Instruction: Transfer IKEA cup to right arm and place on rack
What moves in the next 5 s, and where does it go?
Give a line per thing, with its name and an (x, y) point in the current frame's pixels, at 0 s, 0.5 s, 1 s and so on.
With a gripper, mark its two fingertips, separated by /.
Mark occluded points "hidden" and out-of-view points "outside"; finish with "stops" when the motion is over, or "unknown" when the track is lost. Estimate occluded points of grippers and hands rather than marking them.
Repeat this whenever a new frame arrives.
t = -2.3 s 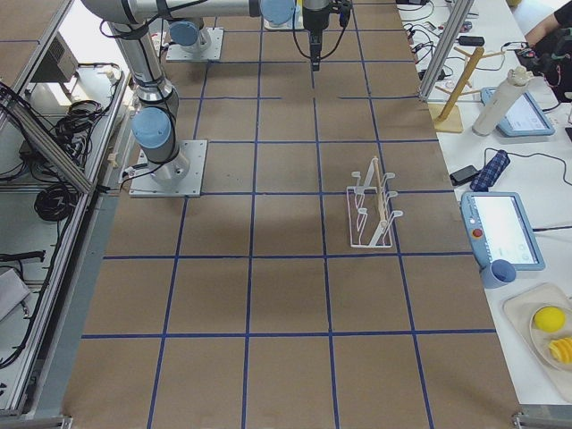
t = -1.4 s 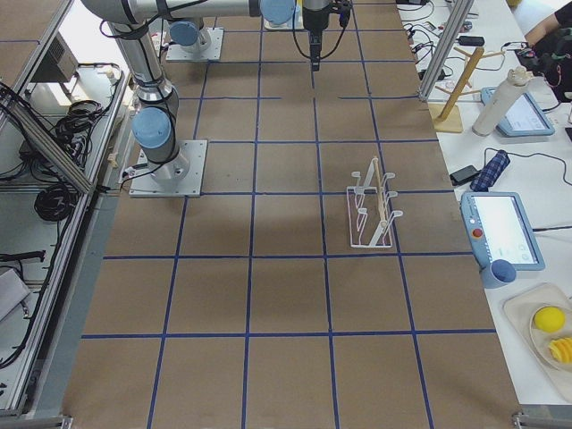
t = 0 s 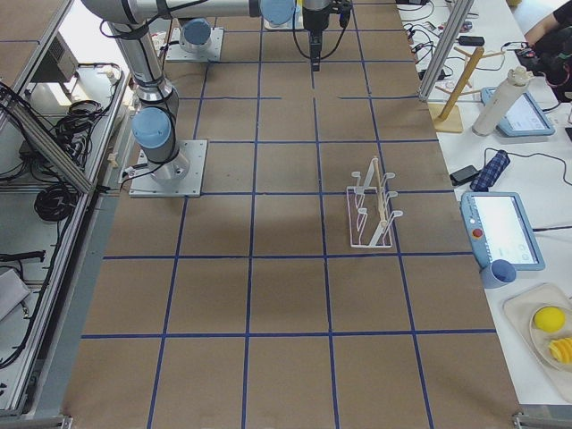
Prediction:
robot's right gripper: (316, 54)/(316, 71) (317, 54)/(316, 71) (316, 54)/(316, 71) (317, 55)/(316, 71) (322, 64)/(320, 81) (320, 81)/(316, 100) (317, 90)/(308, 110) (321, 76)/(310, 102) (323, 53)/(312, 82) (326, 38)/(315, 67) outside/(324, 28)

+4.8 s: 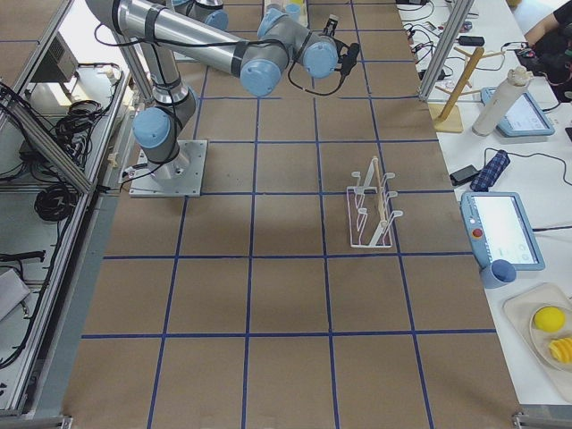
robot's right gripper: (331, 22)/(320, 51) outside outside outside outside outside outside outside outside outside outside

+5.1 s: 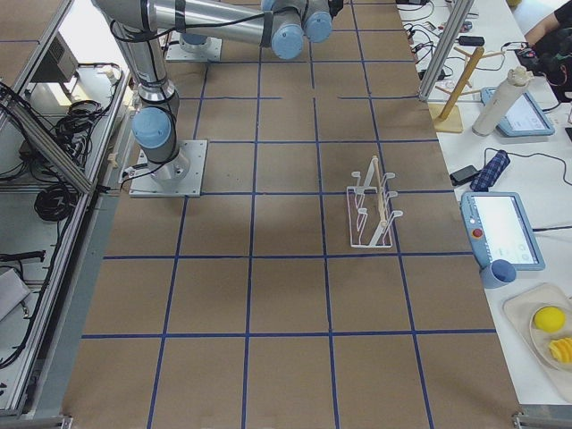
white cup: hidden hidden hidden hidden hidden (353, 146) (355, 154) (358, 162) (360, 171) (355, 178) (352, 181)
robot's left gripper: outside outside outside outside outside/(281, 1) outside outside outside outside outside outside
robot's right gripper: outside outside outside/(308, 11) (317, 46)/(318, 63) (342, 102)/(347, 116) (361, 131)/(366, 143) (362, 143)/(367, 156) (367, 153)/(372, 166) (369, 156)/(375, 171) (369, 143)/(376, 162) (348, 99)/(357, 116)

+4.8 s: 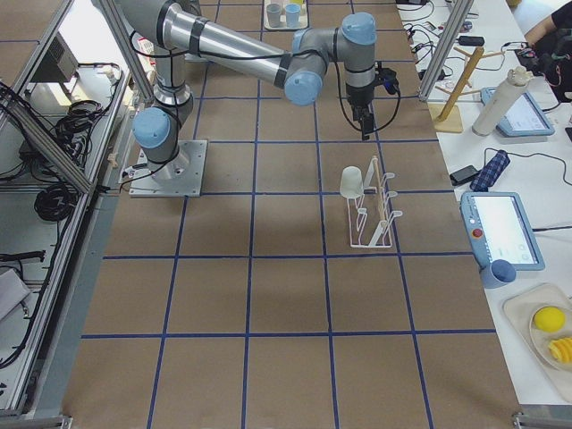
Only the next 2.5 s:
robot's right gripper: (357, 121)/(366, 139) (334, 71)/(343, 88) (309, 45)/(315, 62) (302, 38)/(308, 55) (306, 43)/(311, 61) (307, 43)/(307, 61)

